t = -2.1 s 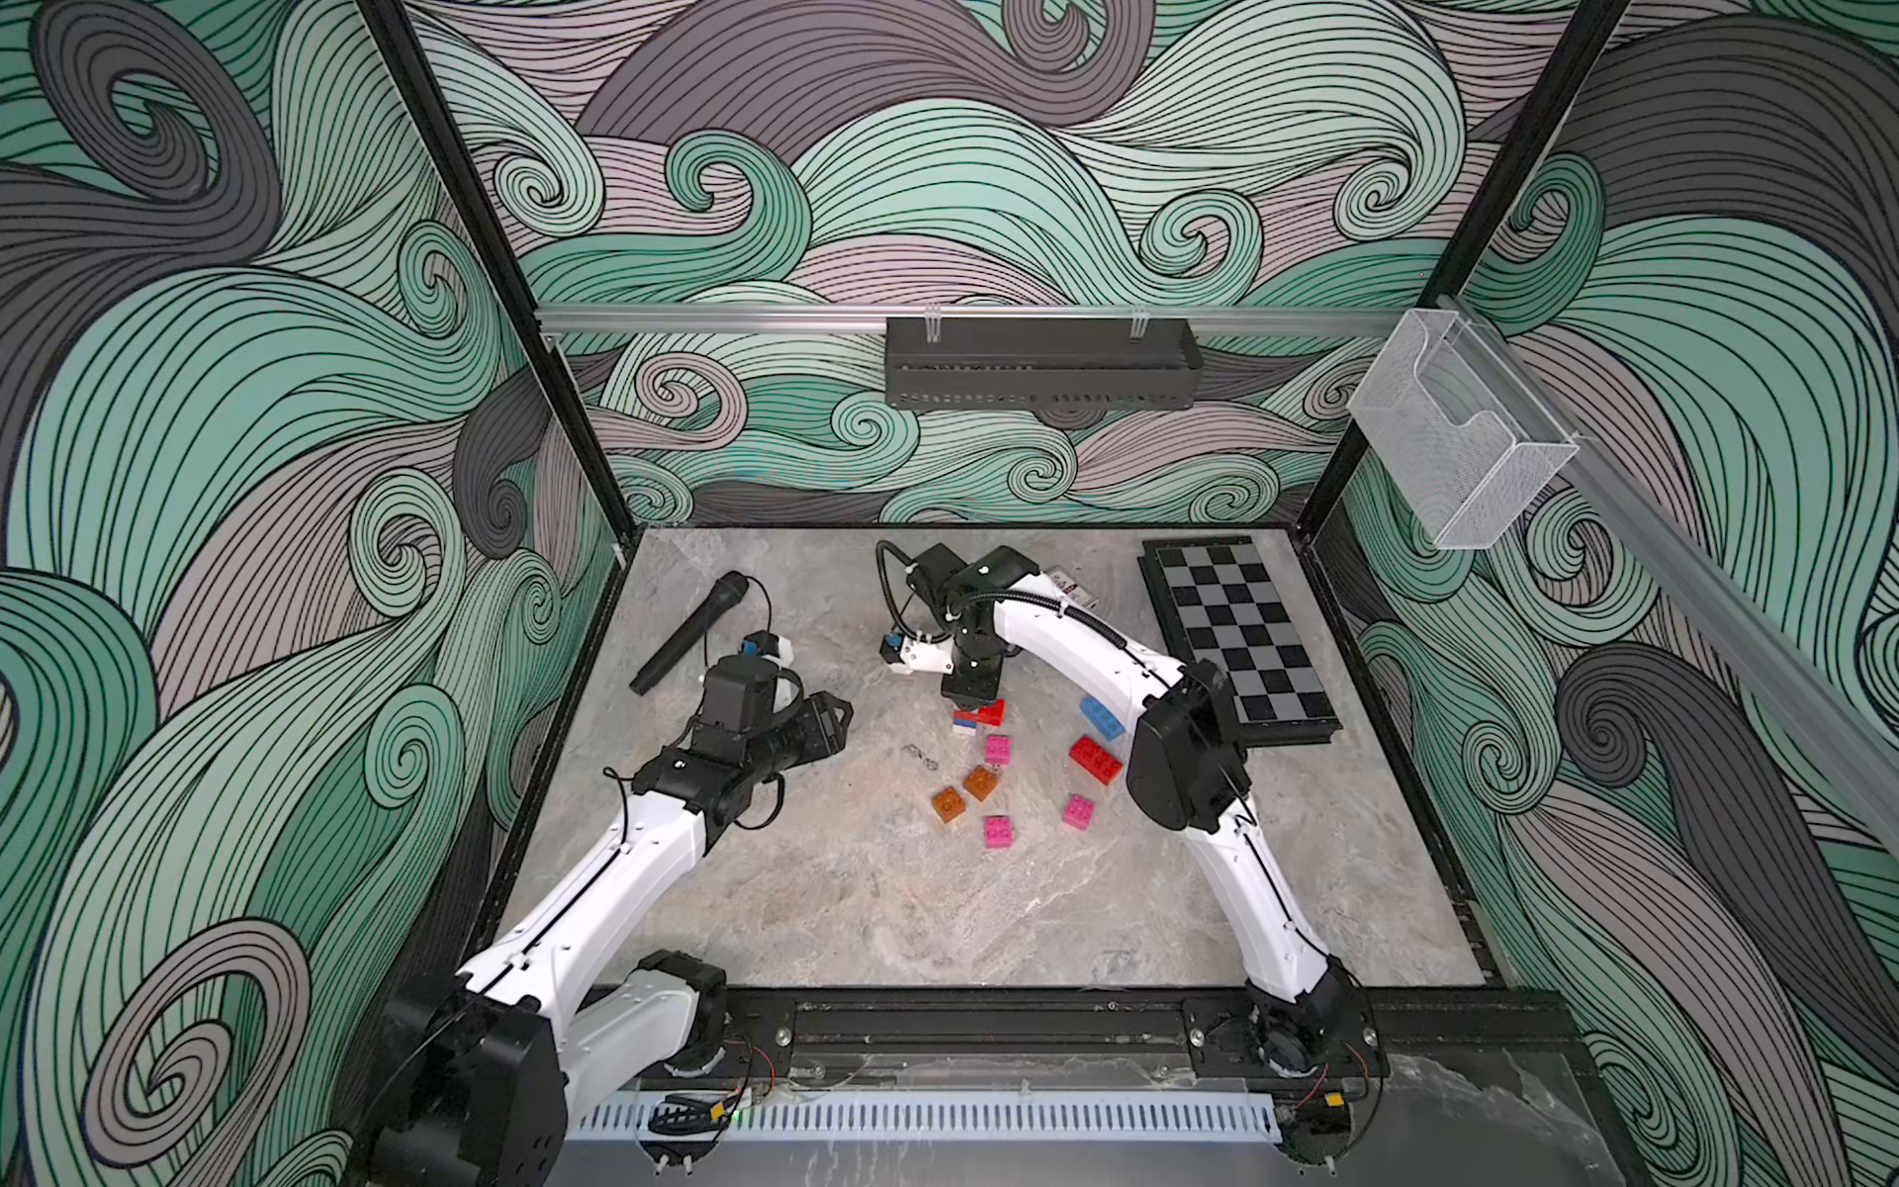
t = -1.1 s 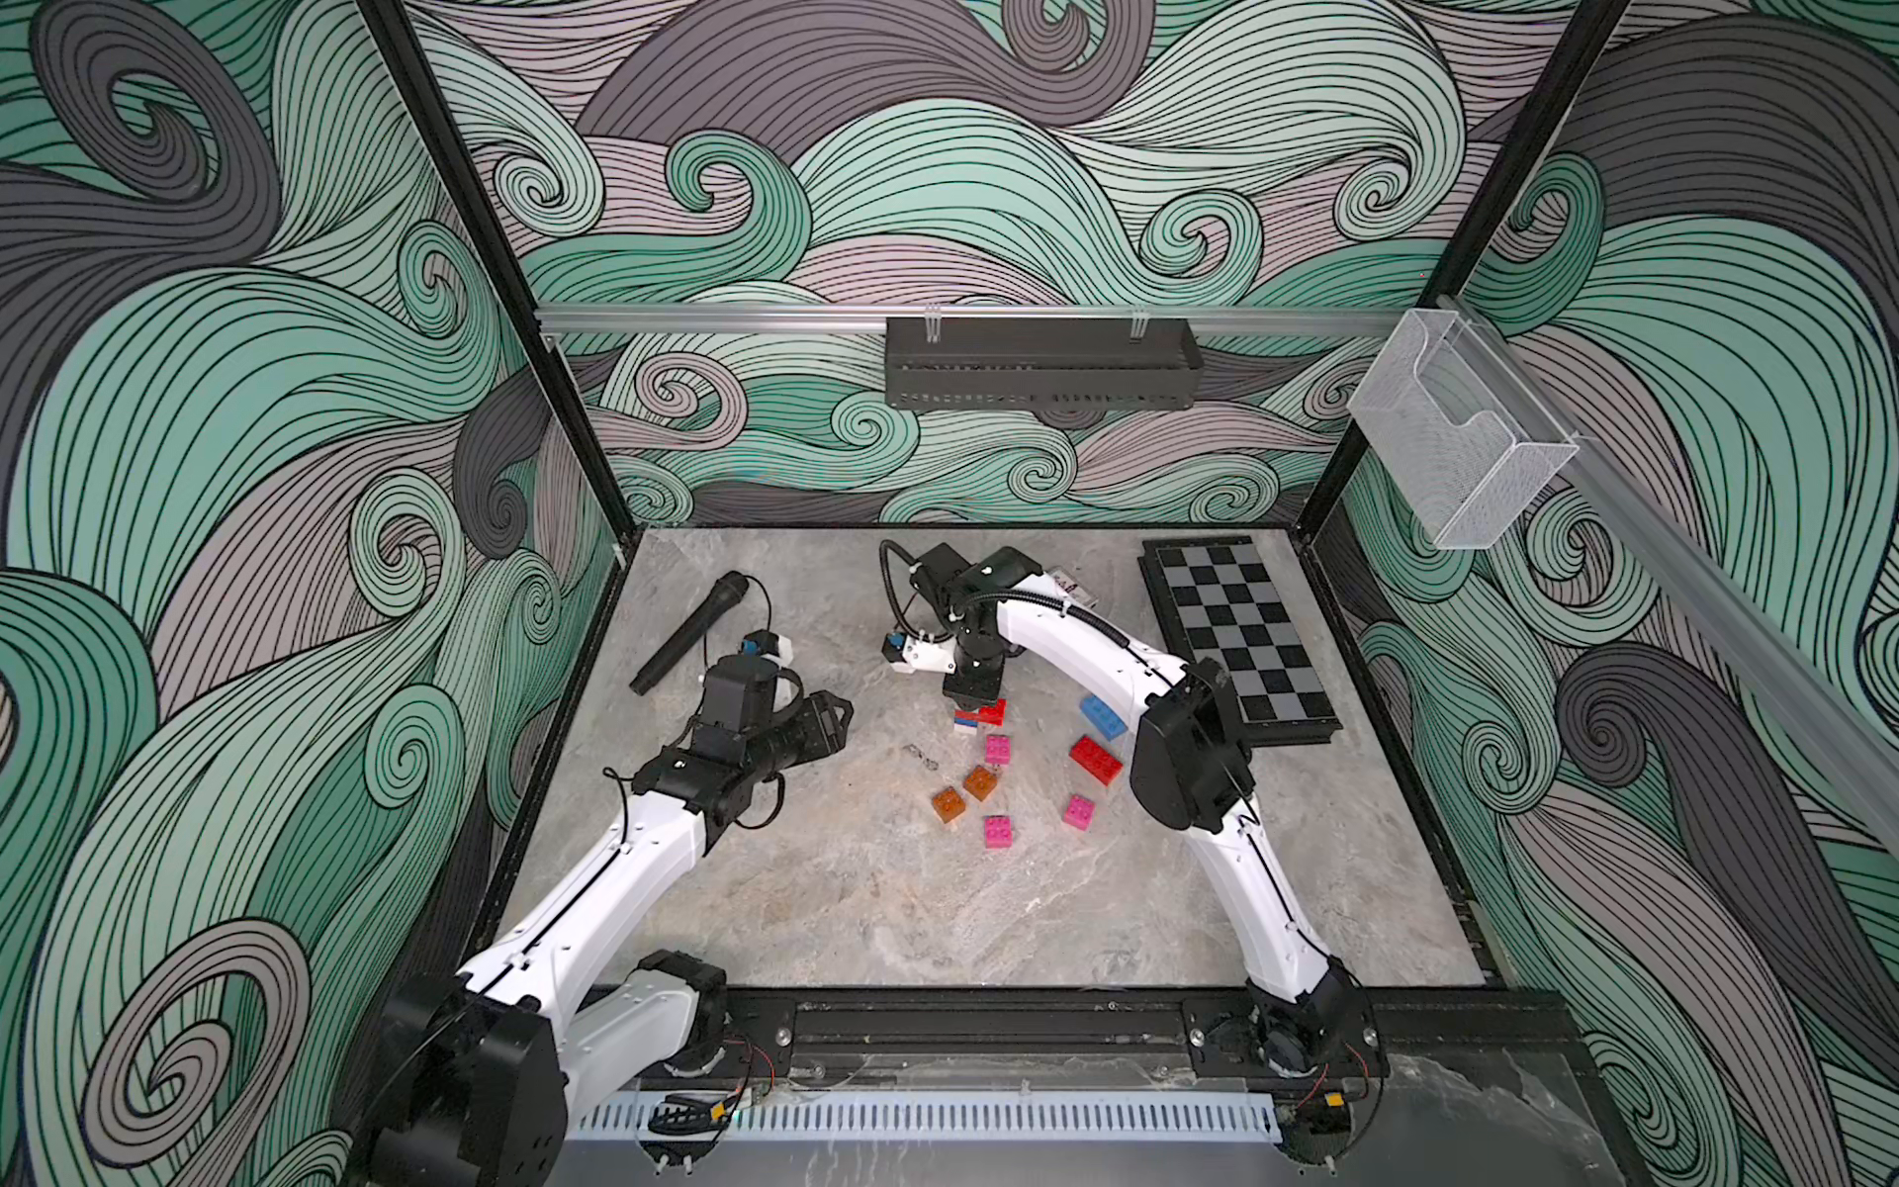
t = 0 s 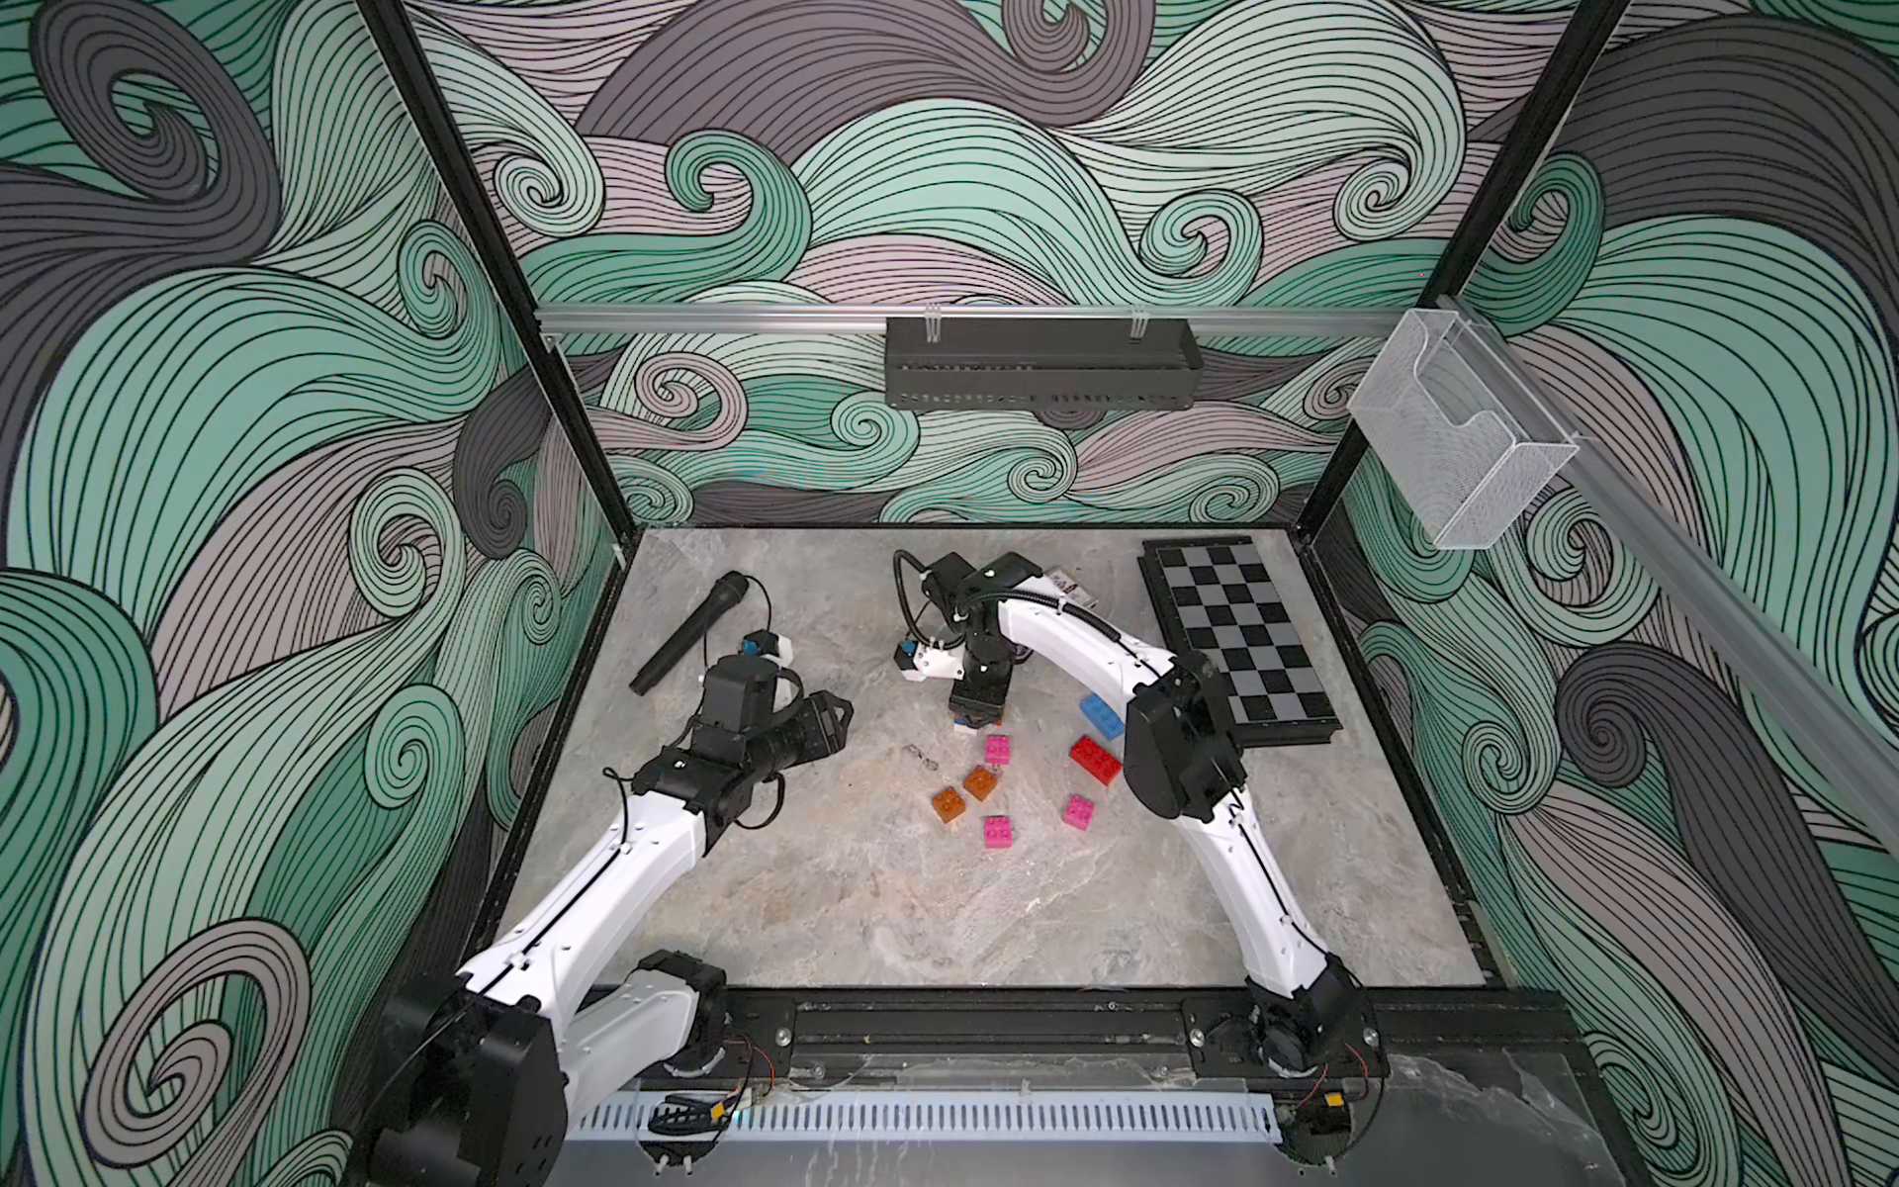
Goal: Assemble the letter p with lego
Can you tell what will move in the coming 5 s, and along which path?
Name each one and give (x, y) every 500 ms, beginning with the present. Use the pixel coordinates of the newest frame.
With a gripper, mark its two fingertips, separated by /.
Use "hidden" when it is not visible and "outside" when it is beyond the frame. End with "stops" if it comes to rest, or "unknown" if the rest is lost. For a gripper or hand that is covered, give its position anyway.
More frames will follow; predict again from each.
robot's right gripper: (974, 725)/(983, 690) (996, 705)/(1011, 664) (1074, 825)/(1094, 787) (1061, 826)/(1080, 795) (1067, 824)/(1084, 796) (1069, 823)/(1086, 797) (1073, 823)/(1085, 803) (1051, 787)/(1067, 770) (1011, 760)/(1028, 745) (1001, 738)/(1018, 725) (1006, 717)/(1024, 704)

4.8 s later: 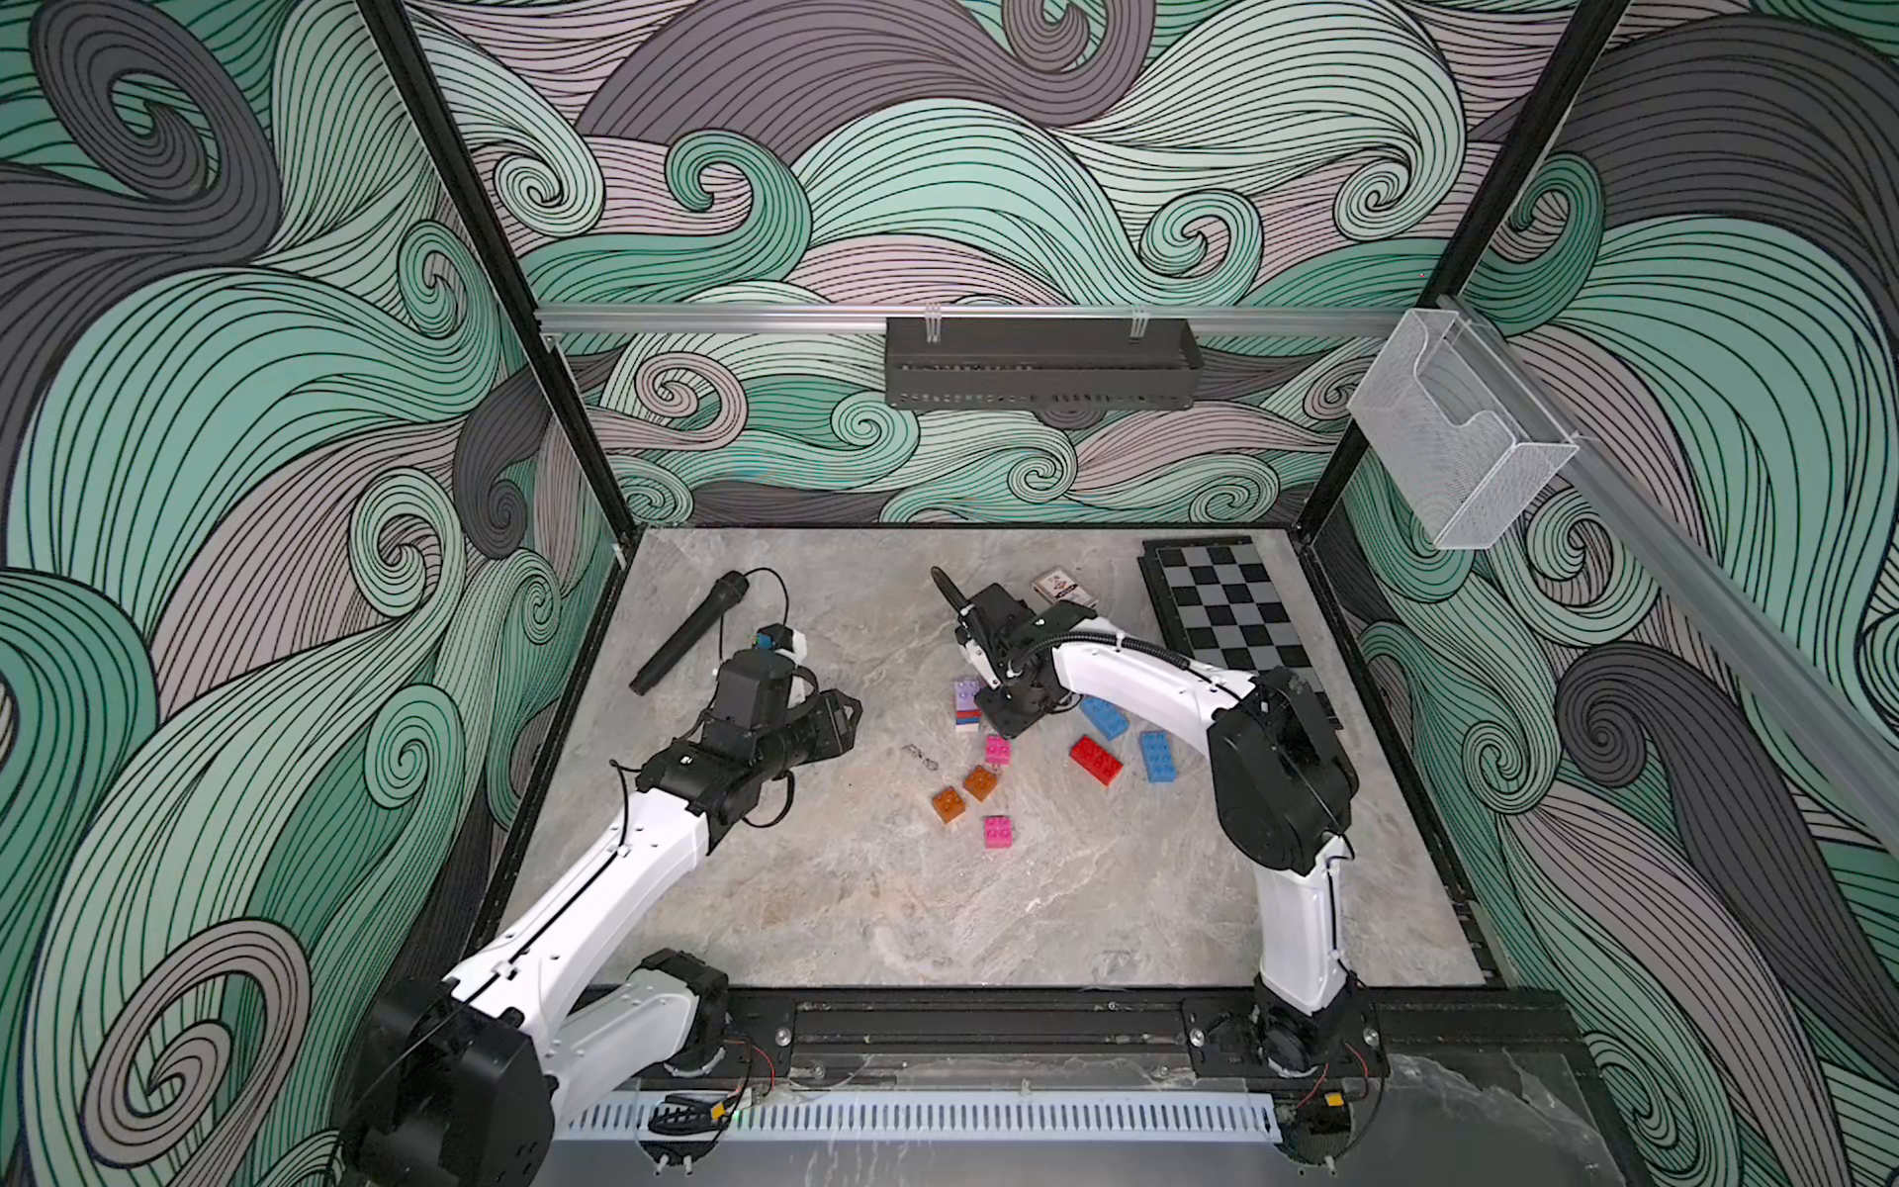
robot's left gripper: (829, 715)/(860, 708) (889, 693)/(892, 693) (949, 682)/(951, 682) (967, 679)/(969, 679) stops
robot's right gripper: (1004, 722)/(1022, 709) (1021, 710)/(1039, 698) (1032, 662)/(1051, 653) (1021, 679)/(1039, 670) (1013, 680)/(1031, 671) (1004, 683)/(1023, 675) (995, 688)/(1014, 680) stops

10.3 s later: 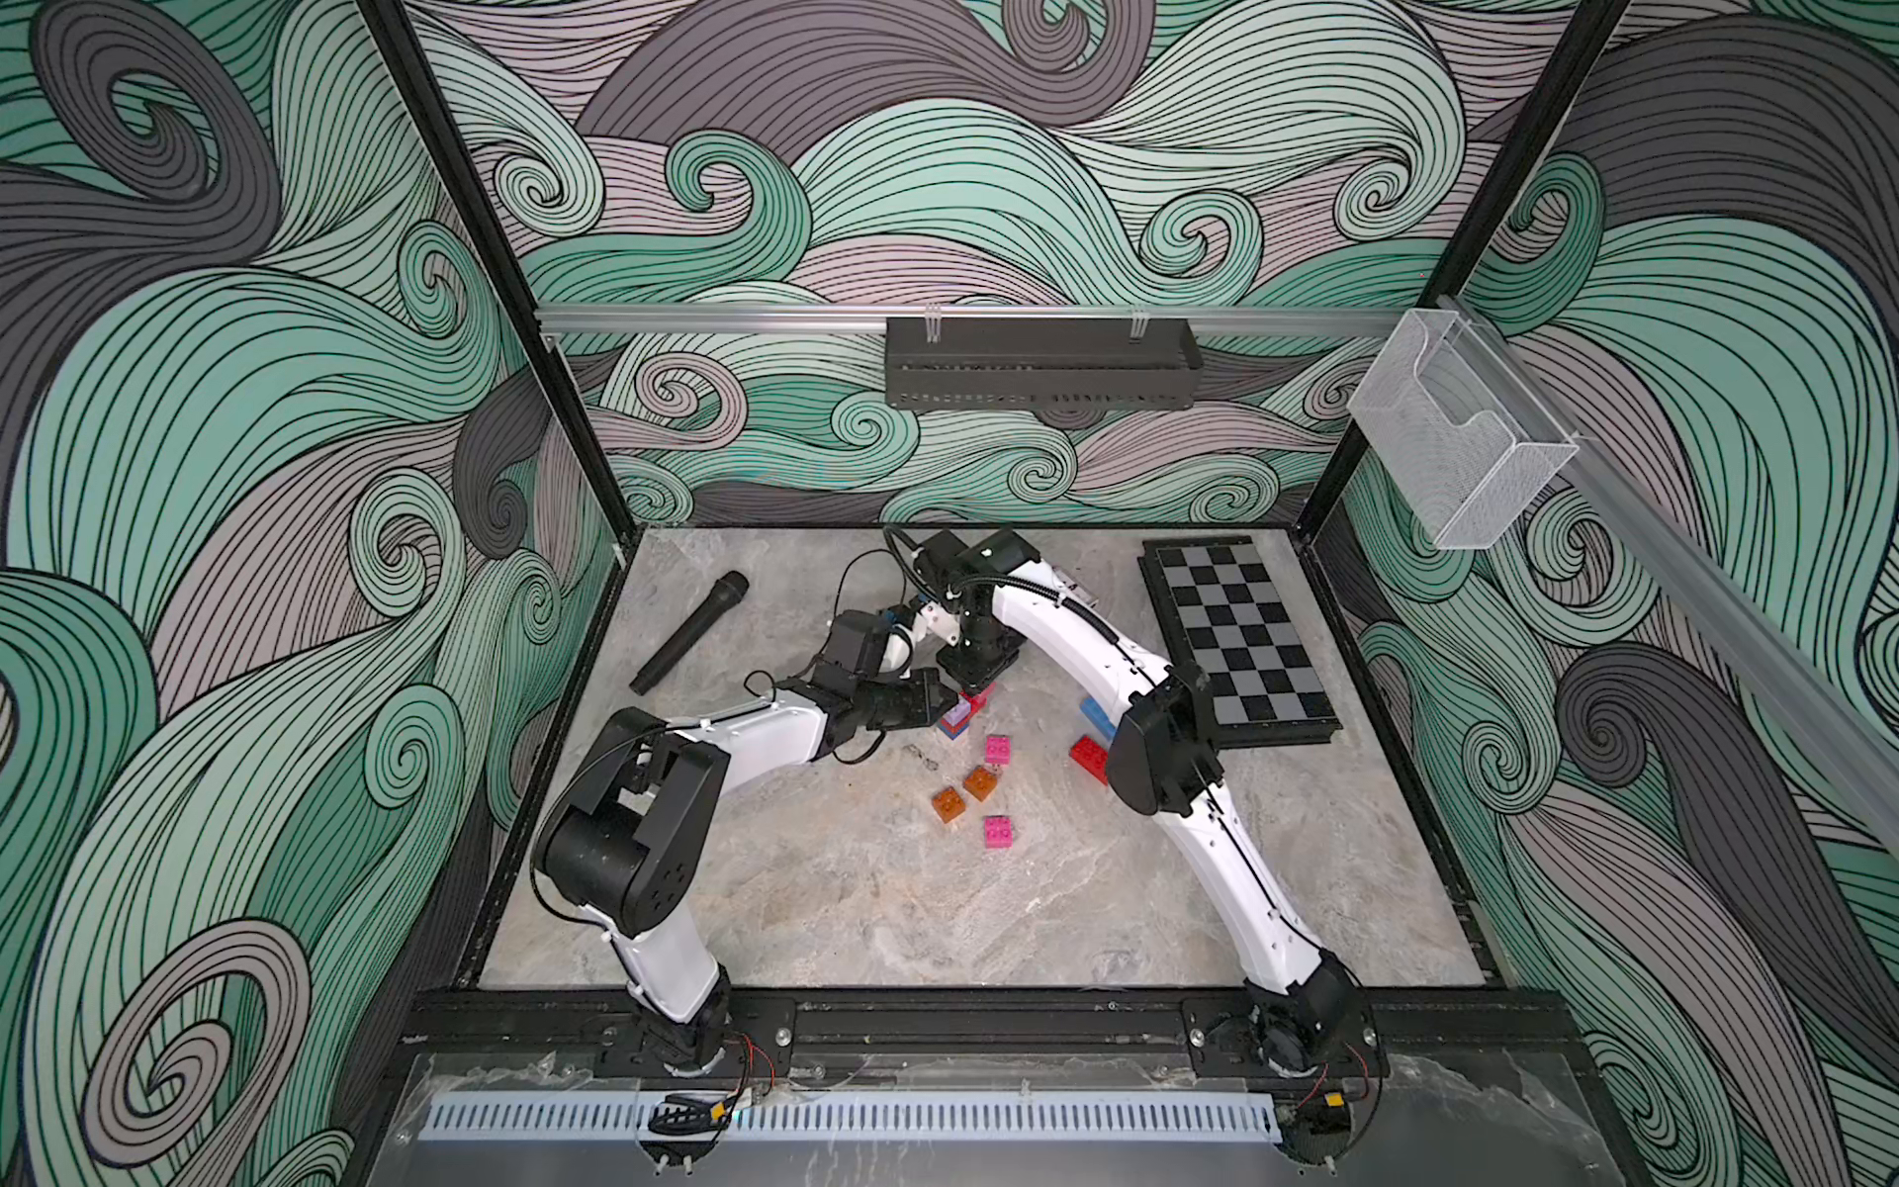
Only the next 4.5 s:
robot's right gripper: (973, 690)/(989, 675) (973, 691)/(988, 677) (969, 693)/(997, 668) (973, 674)/(1005, 648) (1040, 685)/(1076, 661) (1061, 708)/(1098, 687) (1071, 708)/(1108, 687) (1092, 719)/(1131, 698) stops

